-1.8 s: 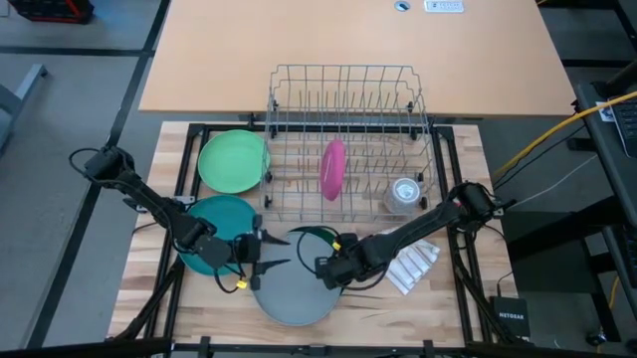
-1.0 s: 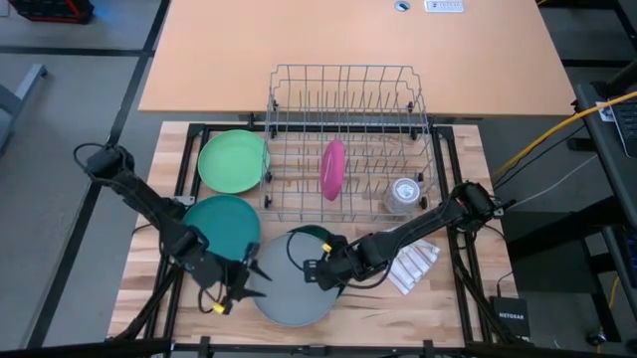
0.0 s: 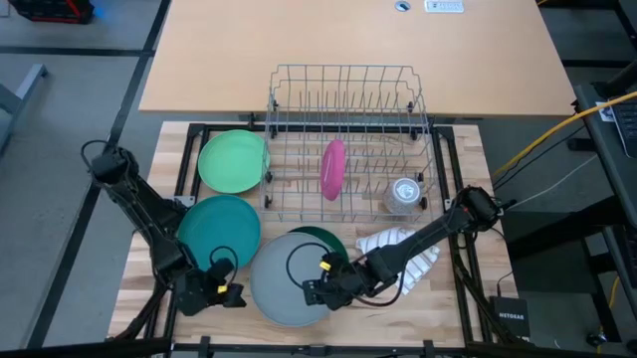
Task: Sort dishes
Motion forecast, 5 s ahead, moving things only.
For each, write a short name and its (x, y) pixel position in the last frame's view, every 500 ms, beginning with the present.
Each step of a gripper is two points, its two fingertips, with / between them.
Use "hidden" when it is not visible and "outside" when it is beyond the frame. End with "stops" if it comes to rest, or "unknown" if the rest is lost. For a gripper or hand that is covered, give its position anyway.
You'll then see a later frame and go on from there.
large gray plate: (295, 278) (295, 278) (294, 281) (294, 291) (306, 298) (316, 301) (320, 260) (321, 209) (322, 158) (305, 121) (288, 83)
robot's left gripper: (238, 304)/(245, 306) (247, 297)/(256, 296) (250, 285)/(258, 285) (254, 286)/(254, 286) (264, 286)/(264, 286) (275, 281)/(275, 281) (273, 235)/(273, 235) (264, 176)/(264, 176) (267, 153)/(267, 153) (254, 131)/(254, 131) (227, 89)/(227, 89)
robot's right gripper: (311, 296)/(319, 295) (310, 293)/(318, 292) (309, 291)/(317, 290) (306, 292)/(313, 291) (299, 293)/(306, 292) (286, 312)/(291, 313) (333, 268)/(331, 268) (356, 165)/(352, 170) (365, 97)/(358, 103) (358, 85)/(353, 93) (353, 76)/(352, 85)

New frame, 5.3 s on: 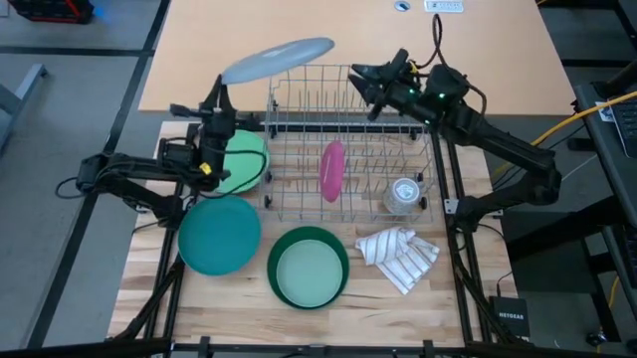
large gray plate: (278, 61) (278, 69) (286, 81) (285, 84) (282, 84) (283, 85) (284, 87) (285, 89) (289, 97) (288, 96) (296, 82)
robot's left gripper: (222, 76)/(222, 76) (229, 82)/(229, 82) (241, 99)/(241, 99) (237, 94)/(237, 94) (236, 93)/(236, 93) (236, 93)/(236, 93) (237, 93)/(237, 93) (241, 100)/(241, 100) (244, 107)/(244, 107) (242, 109)/(250, 113) (238, 113)/(248, 117)
robot's right gripper: (352, 66)/(349, 75) (345, 71)/(337, 80) (342, 70)/(334, 79) (340, 77)/(332, 86) (341, 76)/(333, 85) (334, 82)/(327, 91) (334, 87)/(327, 97) (332, 85)/(325, 95) (329, 89)/(328, 90) (328, 90)/(327, 91) (333, 81)/(332, 82)

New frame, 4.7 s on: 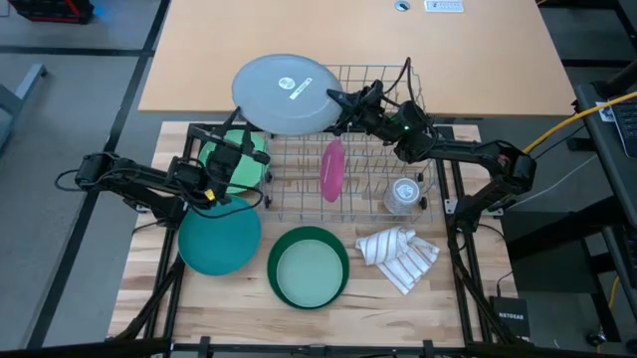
large gray plate: (288, 94) (302, 74) (326, 66) (333, 69) (328, 78) (323, 87) (320, 91) (315, 94) (307, 94) (301, 94) (301, 94)
robot's left gripper: (240, 109)/(251, 114) (239, 122)/(248, 125) (251, 140)/(260, 143) (255, 149)/(263, 151) (257, 151)/(264, 153) (257, 152)/(265, 155) (258, 155)/(266, 158) stops
robot's right gripper: (328, 89)/(327, 90) (338, 74)/(338, 74) (333, 71)/(334, 72) (343, 68)/(344, 69) (334, 78)/(335, 78) (326, 89)/(327, 89) (319, 98)/(320, 98) (310, 104)/(313, 104) (302, 109)/(308, 109) (297, 111)/(303, 112) (297, 113)/(303, 114)

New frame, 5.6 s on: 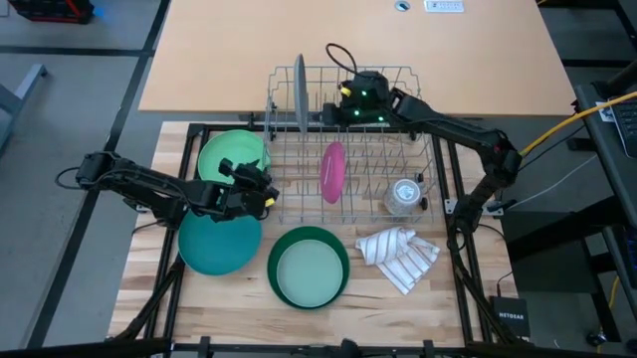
small mint plate: (309, 272) (309, 272) (309, 272) (309, 272) (309, 272) (305, 274) (301, 275) (301, 276) (301, 276) (295, 276) (289, 275)
robot's left gripper: (262, 161)/(268, 165) (277, 190)/(281, 197) (279, 218)/(282, 226) stops
robot's right gripper: (313, 120)/(319, 120) (310, 178)/(314, 175) (336, 229)/(345, 224) (332, 260)/(342, 258) (332, 263)/(342, 262) (339, 261)/(349, 260) (330, 264)/(340, 264) (327, 265)/(336, 265) (325, 269)/(334, 268) (327, 267)/(328, 267) (321, 267)/(322, 267)

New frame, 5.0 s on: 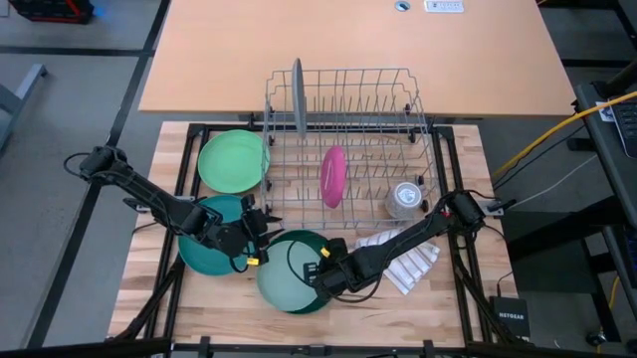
small mint plate: (289, 275) (287, 272) (289, 265) (289, 258) (287, 253) (286, 253) (286, 249) (289, 239) (290, 221) (289, 197) (289, 181)
robot's left gripper: (282, 221)/(285, 230) (287, 227)/(288, 236) (270, 225)/(272, 234) (267, 228)/(269, 236) (268, 228)/(271, 236) (271, 229)/(272, 230) (272, 226)/(272, 227) (273, 218)/(273, 218) (274, 213)/(274, 214) (262, 186)/(263, 187) (265, 176)/(265, 176)
robot's right gripper: (321, 267)/(322, 267) (322, 254)/(323, 254) (324, 244)/(325, 244) (322, 239)/(323, 239) (318, 234)/(319, 233) (314, 242)/(317, 240) (317, 265)/(322, 263) (324, 280)/(328, 278) (361, 224)/(366, 221) (372, 213)/(374, 214) (356, 230)/(354, 234)

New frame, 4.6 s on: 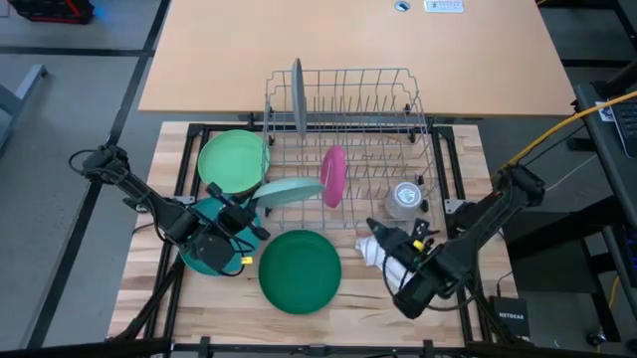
small mint plate: (289, 192) (289, 178) (289, 177) (278, 143) (275, 133) (284, 147) (288, 155) (290, 163) (293, 168) (296, 171) (296, 176)
robot's left gripper: (263, 185)/(263, 185) (265, 174)/(265, 174) (265, 173)/(265, 173) (253, 134)/(253, 134) (251, 129)/(252, 129) (260, 145)/(260, 145) (265, 150)/(265, 151) (269, 161)/(269, 161) (275, 170)/(275, 170) (276, 170)/(276, 171) (270, 164)/(279, 174)
robot's right gripper: (368, 218)/(369, 219) (352, 231)/(351, 234) (319, 212)/(317, 213) (329, 152)/(326, 154) (321, 143)/(318, 147) (321, 142)/(318, 147) (318, 155)/(315, 160) (318, 155)/(315, 160) (316, 158)/(315, 162) stops

